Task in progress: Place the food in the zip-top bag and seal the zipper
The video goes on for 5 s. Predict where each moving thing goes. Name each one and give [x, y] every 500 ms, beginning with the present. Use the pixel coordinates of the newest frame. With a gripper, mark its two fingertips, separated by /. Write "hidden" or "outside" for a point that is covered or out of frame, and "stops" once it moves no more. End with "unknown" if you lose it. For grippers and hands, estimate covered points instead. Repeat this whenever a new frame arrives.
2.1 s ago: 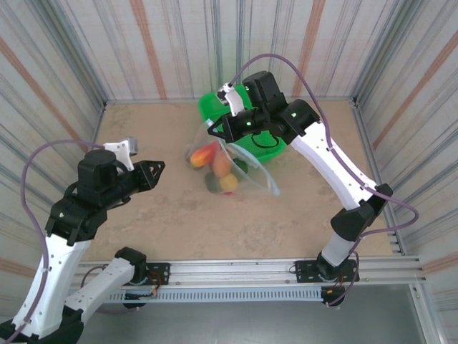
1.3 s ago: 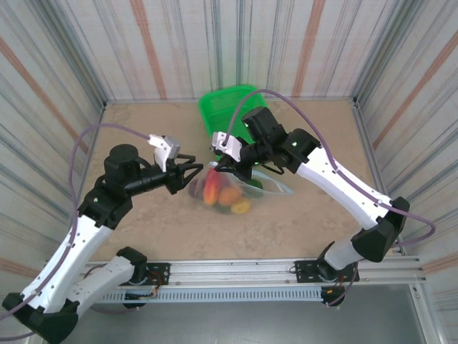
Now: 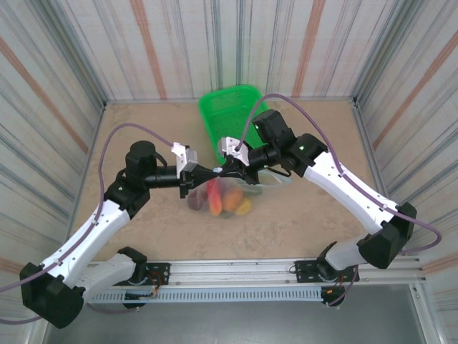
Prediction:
clear zip-top bag with toy food: [230, 191] [230, 191] [230, 191] [229, 190] [229, 190] [224, 189] [216, 187] [208, 186] [207, 189] [209, 196] [212, 204]
robot's left gripper: [217, 175]/[217, 175] [217, 175]/[217, 176] [217, 175]/[217, 175] [216, 174]/[216, 174] [216, 174]/[216, 174] [215, 173]/[215, 173] [208, 169]/[208, 169] [189, 161]/[189, 161] [173, 155]/[173, 155] [170, 154]/[171, 154] [164, 172]/[164, 172]
robot's right gripper: [220, 175]/[220, 173] [220, 169]/[220, 161] [220, 173]/[220, 165] [219, 172]/[220, 166] [219, 172]/[219, 167] [219, 172]/[220, 171] [226, 172]/[226, 170] [238, 173]/[238, 171] [251, 175]/[251, 174] [260, 172]/[261, 171] [267, 175]/[267, 174]

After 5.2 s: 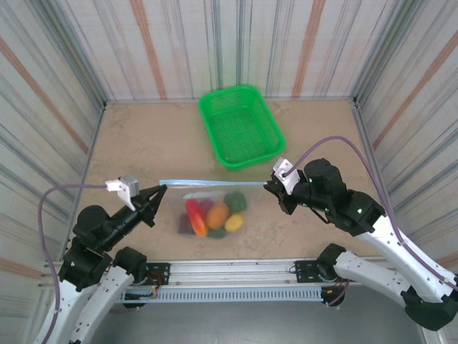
clear zip-top bag with toy food: [213, 206] [203, 203] [194, 199] [188, 196] stops
robot's left gripper: [165, 185]/[165, 185] [148, 188]/[148, 188] [134, 198]/[134, 198] [134, 194]/[142, 184] [136, 162]/[160, 152] [139, 160]/[164, 159] [136, 165]/[160, 163] [140, 161]/[163, 161] stops
robot's right gripper: [266, 186]/[267, 184] [239, 173]/[249, 162] [241, 163]/[253, 151] [249, 167]/[264, 156] [268, 168]/[293, 156] [281, 158]/[306, 151] [306, 165]/[331, 166] [304, 158]/[327, 161] [306, 158]/[328, 160] [304, 157]/[326, 159] [302, 157]/[325, 158]

